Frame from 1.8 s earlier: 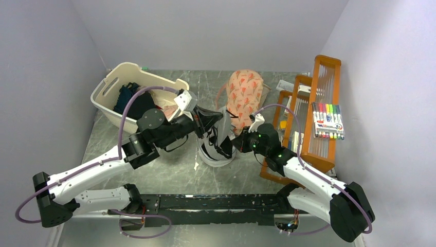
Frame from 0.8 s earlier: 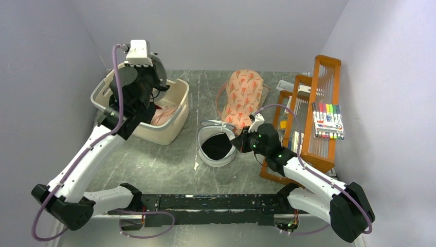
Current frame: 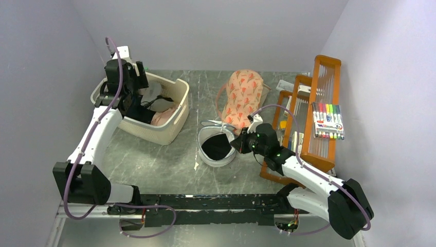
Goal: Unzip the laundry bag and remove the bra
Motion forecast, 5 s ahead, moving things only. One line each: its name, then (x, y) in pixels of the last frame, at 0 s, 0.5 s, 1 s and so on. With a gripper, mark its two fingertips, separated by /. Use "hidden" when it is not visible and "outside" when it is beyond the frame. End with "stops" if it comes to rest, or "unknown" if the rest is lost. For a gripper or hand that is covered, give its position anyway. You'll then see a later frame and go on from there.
grey bra with black straps: (155, 96) (165, 103) stops
robot's left gripper: (124, 80)/(143, 77) (153, 79)/(169, 80) (203, 98)/(216, 110) (220, 139)/(228, 147) (216, 142)/(223, 147) (216, 133)/(227, 141) (222, 142)/(223, 142) (223, 137)/(223, 137) (221, 135)/(221, 135) (221, 142)/(221, 142) (218, 137)/(218, 137)
robot's right gripper: (231, 143)/(231, 143) (232, 142)/(232, 142) (232, 141)/(232, 141) (234, 147)/(234, 147) (233, 153)/(233, 153) (234, 152)/(234, 152) (233, 150)/(233, 150) (233, 149)/(233, 149) (236, 144)/(237, 144) stops

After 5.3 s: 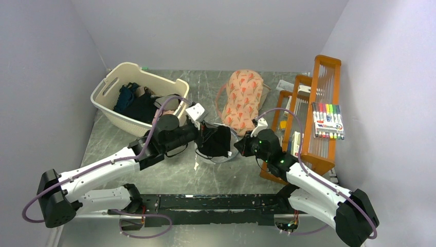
black bra: (215, 142) (217, 131) (200, 98) (175, 95) (170, 100) (166, 105) (163, 109) stops
robot's left gripper: (217, 128)/(217, 128) (217, 115)/(217, 115) (195, 82)/(195, 82) (163, 79)/(163, 79) (155, 83)/(155, 83) (149, 88)/(149, 88) (134, 87)/(155, 84) (161, 87)/(179, 89) (169, 88)/(186, 92) (169, 88)/(186, 92) (183, 92)/(197, 98)
robot's right gripper: (235, 144)/(235, 144) (234, 145)/(234, 145) (234, 145)/(234, 145) (234, 146)/(234, 146) (234, 146)/(234, 146) (234, 146)/(235, 146) (234, 146)/(234, 146) (232, 146)/(232, 146) (220, 144)/(220, 144) (220, 149)/(228, 150) (227, 132)/(243, 130)

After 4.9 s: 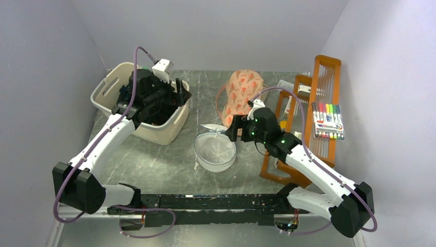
white mesh laundry bag: (215, 149) (215, 149) (215, 149) (215, 149) (216, 148) (210, 148) (206, 143) (206, 145) (212, 142) stops
robot's left gripper: (176, 90)/(192, 95) (203, 112)/(219, 117) (195, 126)/(211, 123) (199, 130)/(211, 127) (211, 123)/(212, 122) (211, 121)/(211, 121) (210, 119)/(210, 119) (210, 123)/(210, 123) (208, 120)/(211, 123) (196, 113)/(207, 119) (178, 109)/(192, 113)
robot's right gripper: (226, 132)/(242, 130) (226, 130)/(242, 128) (227, 132)/(243, 130) (229, 133)/(245, 131) (230, 133)/(246, 130) (230, 127)/(247, 124) (231, 122)/(242, 118) (232, 122)/(237, 119) (237, 125)/(237, 125) (250, 120)/(250, 120) (237, 128)/(238, 127)

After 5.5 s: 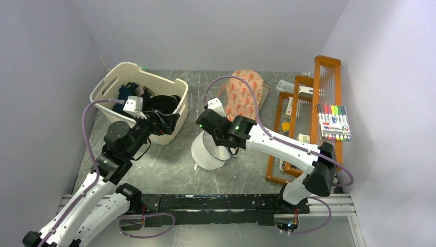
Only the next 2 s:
robot's left gripper: (161, 111)/(177, 113) (156, 115)/(172, 117) (154, 119)/(170, 121) (157, 119)/(174, 119) (160, 111)/(177, 111)
robot's right gripper: (220, 136)/(221, 135) (205, 143)/(207, 143) (188, 157)/(198, 153) (188, 144)/(204, 135) (219, 119)/(238, 112)

